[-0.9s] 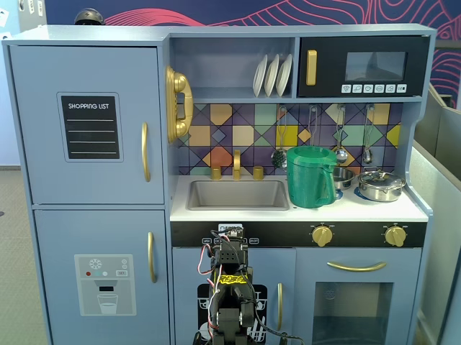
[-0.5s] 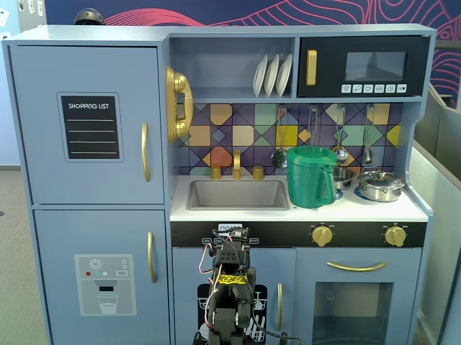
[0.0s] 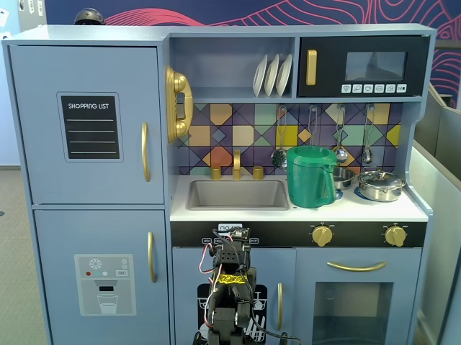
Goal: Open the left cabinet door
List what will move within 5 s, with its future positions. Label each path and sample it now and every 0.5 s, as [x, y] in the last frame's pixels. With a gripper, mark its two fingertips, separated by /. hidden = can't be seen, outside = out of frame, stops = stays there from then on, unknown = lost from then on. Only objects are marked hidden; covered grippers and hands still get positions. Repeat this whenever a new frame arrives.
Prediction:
gripper: [245, 305]/[245, 305] [245, 295]/[244, 295] [245, 264]/[245, 264] [236, 229]/[235, 229] [213, 195]/[212, 195] [193, 176]/[182, 181] [176, 170]/[165, 176] [162, 162]/[152, 169] [150, 158]/[140, 166] [149, 158]/[141, 164] [146, 161]/[138, 167]

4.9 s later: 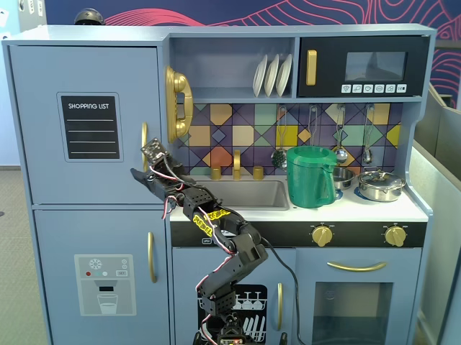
blue cabinet door with shopping list: [91, 127] [87, 129] [84, 132] [84, 132] [84, 132] [84, 133] [78, 135] [66, 139] [60, 141] stops
gripper: [148, 160]/[140, 166] [134, 163]/[126, 169] [124, 182]/[117, 190] [136, 178]/[129, 186] [166, 168]/[158, 174] [178, 178]/[171, 182] [142, 176]/[137, 182] [113, 182]/[108, 189] [104, 185]/[99, 193] [190, 186]/[183, 190] [248, 264]/[240, 265]

